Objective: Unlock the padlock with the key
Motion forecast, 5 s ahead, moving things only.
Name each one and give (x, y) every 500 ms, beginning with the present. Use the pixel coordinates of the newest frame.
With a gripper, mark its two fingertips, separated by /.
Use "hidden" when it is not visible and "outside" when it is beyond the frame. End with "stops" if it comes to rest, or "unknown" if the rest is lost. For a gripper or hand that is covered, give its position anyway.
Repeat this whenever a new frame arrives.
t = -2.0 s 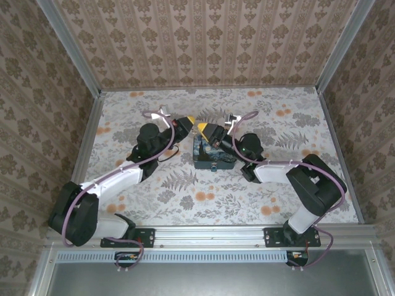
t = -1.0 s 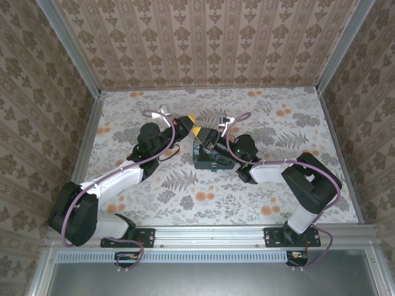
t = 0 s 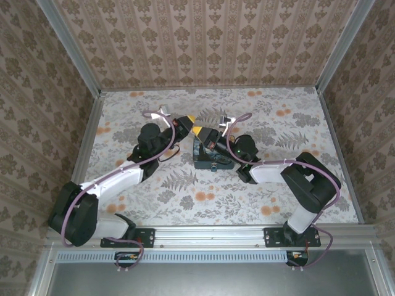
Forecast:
robot's left gripper: (193, 118)/(193, 118) (176, 122)/(183, 116) (169, 154)/(179, 148) (188, 174)/(202, 173) (205, 170)/(219, 174) (210, 170)/(223, 174) (209, 167)/(222, 174) (212, 164)/(225, 171) (215, 162)/(227, 165) (215, 163)/(225, 163) (216, 162)/(224, 161)
robot's right gripper: (194, 128)/(194, 128) (204, 132)/(204, 132) (211, 134)/(211, 134) (217, 132)/(217, 132) stops

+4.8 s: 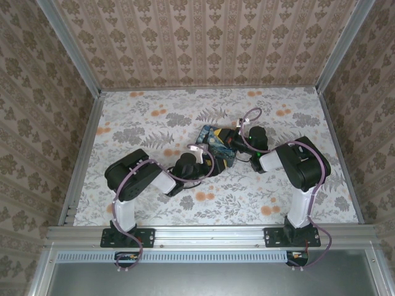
robot's left gripper: (216, 163)/(225, 162) (214, 163)/(222, 162) (215, 161)/(223, 160) (216, 162)/(219, 161) (216, 161)/(217, 161) (212, 159)/(213, 159) (214, 156)/(214, 156) (215, 154)/(215, 154) stops
robot's right gripper: (215, 133)/(215, 133) (215, 133)/(215, 133) (215, 132)/(215, 133) (215, 132)/(215, 132) (215, 132)/(215, 132) (223, 154)/(224, 154) (226, 171)/(226, 172) (225, 165)/(225, 165) (224, 161)/(224, 161) stops

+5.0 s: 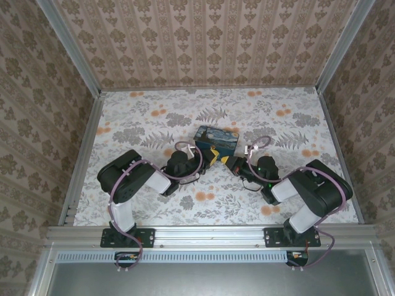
robot's right gripper: (223, 159)/(223, 159) (224, 156)/(224, 156) (223, 156)/(223, 156) (223, 157)/(223, 157) (225, 159)/(226, 160) (224, 157)/(224, 157) (224, 157)/(224, 157) (222, 154)/(222, 154) (221, 152)/(221, 152) (218, 150)/(218, 150) (219, 149)/(219, 149)

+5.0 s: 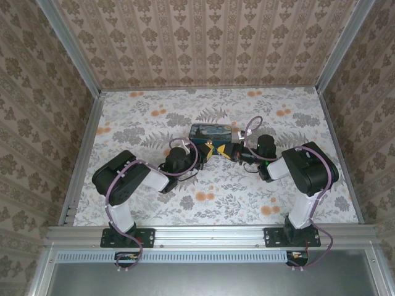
blue painted tin box: (210, 139) (212, 140) (212, 140) (210, 138) (207, 137) (207, 136) (208, 135) (208, 135) (207, 135) (207, 134) (209, 131)
small padlock: (210, 142) (211, 143) (212, 141) (210, 138) (208, 137) (208, 137) (209, 136) (209, 134) (208, 133) (208, 131) (210, 130)
robot's left gripper: (213, 149)/(213, 148) (213, 150)/(213, 149) (216, 148)/(216, 148) (214, 144)/(214, 144) (212, 143)/(212, 143) (213, 143)/(213, 143) (213, 144)/(213, 143) (214, 141)/(214, 140) (213, 139)/(213, 139) stops
robot's right gripper: (219, 149)/(219, 149) (219, 149)/(220, 149) (222, 148)/(222, 148) (219, 144)/(220, 144) (217, 143)/(217, 143) (218, 143)/(218, 144) (218, 143)/(218, 144) (219, 140)/(219, 140) stops

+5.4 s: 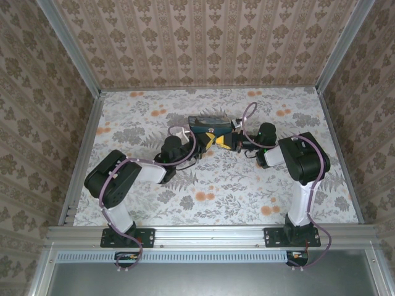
blue painted tin box: (210, 130) (210, 134) (211, 136) stops
small padlock: (211, 130) (210, 135) (211, 143) (213, 150) (213, 155) stops
robot's left gripper: (214, 138)/(214, 138) (212, 145)/(212, 145) (212, 154)/(212, 154) (210, 163)/(212, 161) (206, 168)/(209, 162) (207, 159)/(208, 151) (209, 145)/(208, 136) (208, 138)/(207, 129) (208, 136)/(207, 129) (208, 135)/(207, 130) (209, 137)/(209, 134)
robot's right gripper: (217, 140)/(217, 140) (218, 145)/(218, 145) (222, 154)/(222, 154) (223, 156)/(224, 156) (218, 151)/(218, 151) (216, 143)/(216, 143) (214, 135)/(214, 135) (209, 135)/(209, 135) (213, 136)/(213, 136) stops

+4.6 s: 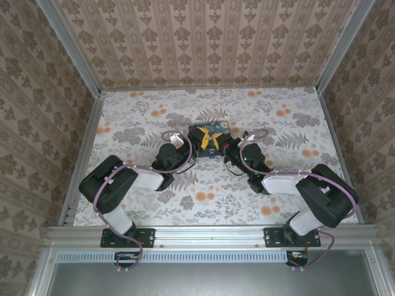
robot's left gripper: (208, 136)/(207, 130) (209, 137)/(209, 134) (210, 137)/(210, 136) (210, 137)/(210, 137) (212, 133)/(212, 133) (217, 137)/(217, 137) (217, 137)/(217, 137) (218, 137)/(218, 137) (206, 136)/(207, 131) (193, 134)/(201, 125) (181, 142)/(194, 129)
robot's right gripper: (214, 135)/(214, 136) (214, 135)/(214, 136) (215, 136)/(215, 136) (218, 137)/(217, 140) (236, 131)/(238, 137) (222, 136)/(223, 140) (217, 138)/(218, 140) (218, 141)/(218, 141) (217, 142)/(217, 142) stops

